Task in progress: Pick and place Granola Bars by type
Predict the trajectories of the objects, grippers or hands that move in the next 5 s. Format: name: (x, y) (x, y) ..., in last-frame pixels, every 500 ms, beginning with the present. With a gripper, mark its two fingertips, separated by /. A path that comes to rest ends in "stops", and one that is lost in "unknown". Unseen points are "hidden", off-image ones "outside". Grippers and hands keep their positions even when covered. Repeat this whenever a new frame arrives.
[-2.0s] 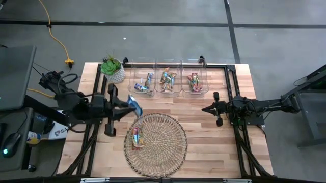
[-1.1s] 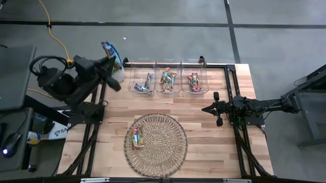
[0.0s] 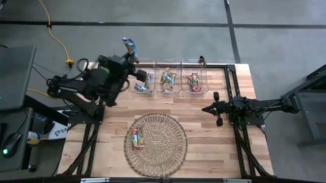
blue granola bar: (131, 50) hidden hidden (143, 78) stops
robot's left gripper: (131, 51)/(133, 51) (138, 56)/(140, 56) (140, 66)/(141, 66) (142, 76)/(143, 76) (142, 75)/(143, 75) (144, 76)/(145, 76) (144, 78)/(145, 79) (142, 76)/(147, 79) (146, 72)/(150, 77) (142, 95)/(141, 100) (130, 116)/(130, 123)

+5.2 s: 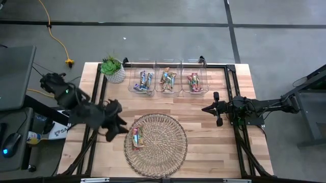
red granola bar: (135, 139) (135, 139) hidden hidden hidden hidden hidden hidden hidden (154, 132) (171, 123)
robot's left gripper: (127, 123)/(129, 130) (123, 135)/(130, 138) (127, 140)/(135, 141) (129, 137)/(137, 137) (129, 137)/(136, 137) (131, 139)/(138, 139) (133, 139)/(137, 139) (133, 139)/(136, 139) (135, 135)/(137, 136) (155, 137)/(156, 139) (173, 124)/(174, 127)

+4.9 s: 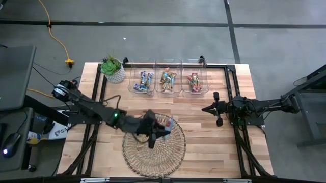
red granola bar: (168, 129) (182, 98) (185, 90) (188, 82) (190, 76) (190, 78) (190, 80) (190, 81) (188, 83) stops
robot's left gripper: (170, 129)/(171, 131) (185, 99)/(185, 101) (200, 83)/(201, 85) (199, 72)/(201, 72) (194, 70)/(196, 70) (190, 74)/(192, 74) (188, 76)/(190, 76) (189, 77)/(191, 77) (188, 79)/(192, 79) (193, 72)/(197, 73) (177, 69)/(181, 73)

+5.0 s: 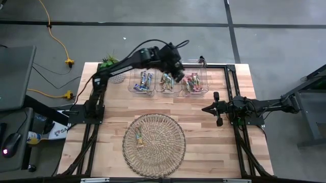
robot's left gripper: (177, 69)/(181, 73) (153, 84)/(159, 92) (149, 110)/(158, 117) (137, 135)/(147, 137) (131, 135)/(141, 135) (133, 131)/(143, 133) (135, 132)/(144, 132) (135, 132)/(144, 131) (135, 133)/(144, 132) (137, 133)/(143, 133) (138, 133)/(142, 133)

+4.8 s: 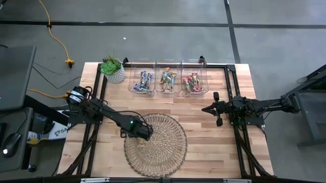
gold granola bar: (141, 137) hidden hidden hidden (174, 111) (175, 80) (171, 58) (166, 69) (166, 76) stops
robot's left gripper: (138, 133)/(142, 133) (139, 133)/(142, 133) (143, 131)/(145, 131) (164, 125)/(166, 126) (176, 112)/(178, 115) (179, 74)/(180, 77) (171, 50)/(173, 50) (163, 64)/(165, 64) (166, 74)/(168, 73) (168, 74)/(169, 74) (168, 74)/(172, 74)

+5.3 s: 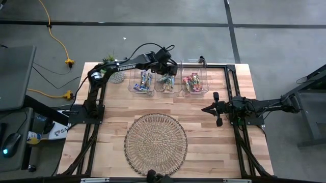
robot's left gripper: (168, 72)/(174, 73) (183, 58)/(188, 61) (187, 53)/(189, 58) (167, 56)/(167, 56) (142, 60)/(142, 61) (112, 61)/(112, 61) (82, 62)/(82, 62) (82, 74)/(82, 74) (77, 77)/(77, 77) (95, 89)/(95, 89) (112, 96)/(112, 96)

